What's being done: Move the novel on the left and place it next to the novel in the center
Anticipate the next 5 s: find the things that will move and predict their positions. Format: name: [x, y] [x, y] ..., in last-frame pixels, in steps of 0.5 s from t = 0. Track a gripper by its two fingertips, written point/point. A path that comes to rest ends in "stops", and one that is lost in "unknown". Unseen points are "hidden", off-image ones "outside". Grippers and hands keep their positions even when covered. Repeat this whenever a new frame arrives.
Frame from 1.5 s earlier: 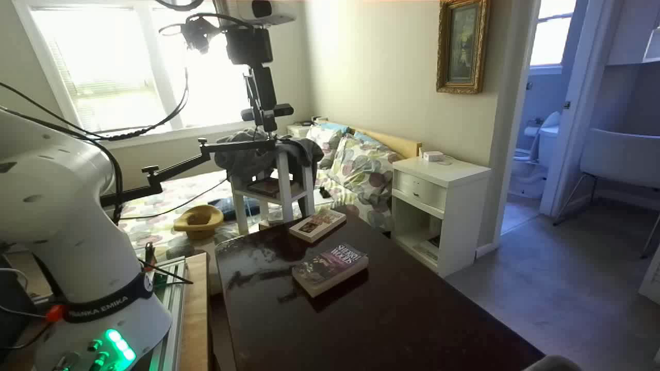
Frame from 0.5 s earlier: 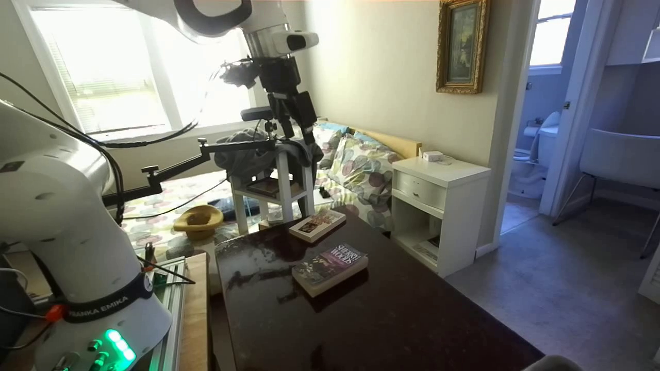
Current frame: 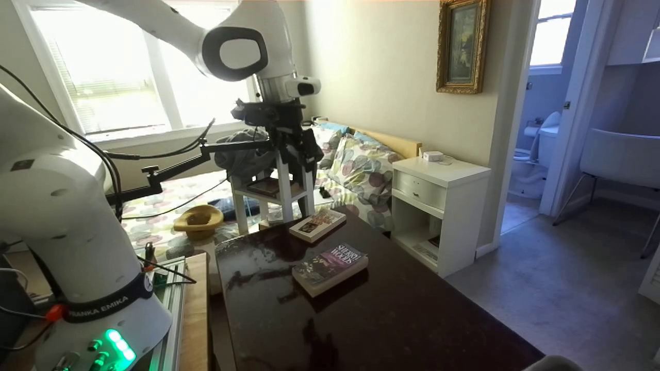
gripper: [310, 170]/[289, 163] [312, 180]/[290, 173] [315, 181]/[292, 174] [319, 181]/[295, 178] [319, 188]/[295, 187] [318, 186]/[295, 185] [324, 184]/[306, 183] [320, 197]/[316, 197] [318, 209]/[318, 209] [314, 206]/[314, 206] [316, 212]/[316, 212]

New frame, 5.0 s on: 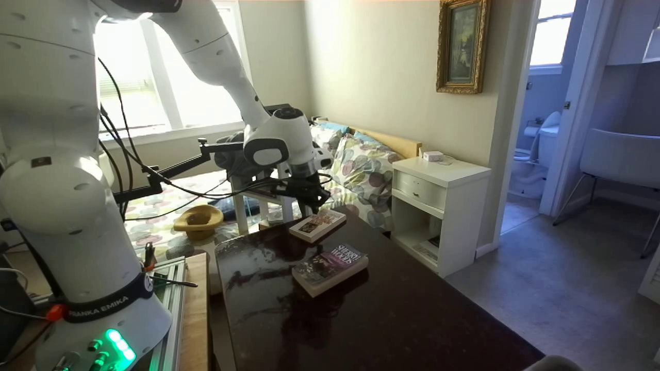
cream paperback novel: [318, 225] [318, 225] [319, 226] [320, 229] [318, 236] [312, 244] [306, 250] stops
gripper: [316, 212]/[316, 212] [315, 223]/[315, 223] [314, 228]/[313, 228] [319, 233]/[319, 232] [316, 240]/[316, 240] [306, 249]/[306, 249] [297, 254]/[297, 254] [295, 256]/[295, 256] [295, 255]/[295, 255] [294, 252]/[294, 252] [304, 250]/[304, 250]

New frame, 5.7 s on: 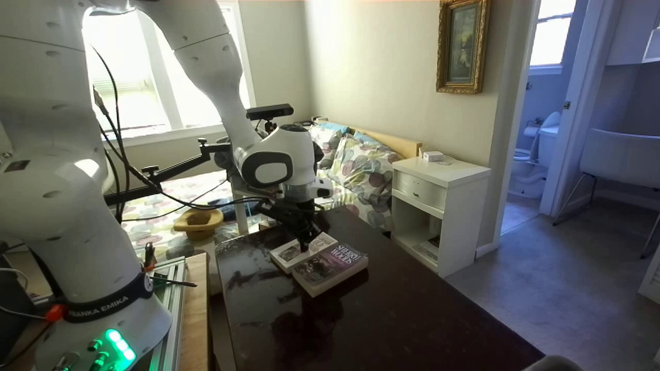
cream paperback novel: [304, 253] [311, 251] [315, 250] [319, 250] [317, 254] [316, 259] [313, 264] stops
purple Sherryl Woods novel: [330, 270] [330, 270] [330, 270] [332, 270] [332, 276] [333, 281] [333, 287] [334, 293] stops
gripper: [305, 249]/[305, 249] [313, 249]/[313, 249] [327, 247]/[327, 247] [333, 244]/[332, 244] [331, 246]/[331, 245] [333, 250]/[332, 250] [325, 264]/[325, 264] [318, 277]/[317, 277] [320, 264]/[319, 264] [304, 235]/[303, 235] [294, 241]/[293, 241]

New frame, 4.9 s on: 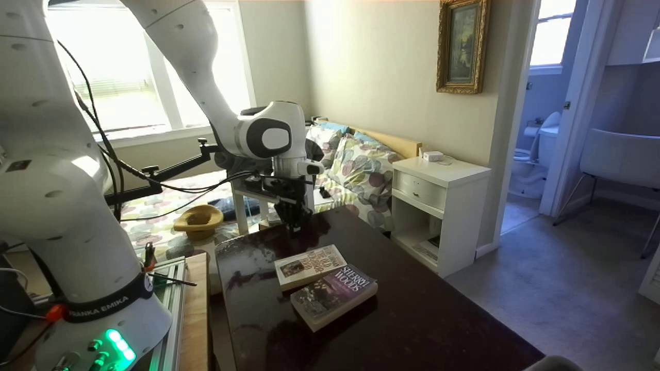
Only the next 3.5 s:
cream paperback novel: [310, 267] [311, 267] [312, 268] [323, 274] [322, 279] stops
purple Sherryl Woods novel: [334, 297] [334, 297] [334, 297] [344, 303] [351, 306] stops
gripper: [296, 237]/[296, 237] [290, 250]/[290, 250] [288, 259]/[288, 259] [295, 268]/[295, 268] [291, 278]/[291, 278] [295, 276]/[295, 276] [303, 244]/[303, 243] [296, 215]/[290, 213]

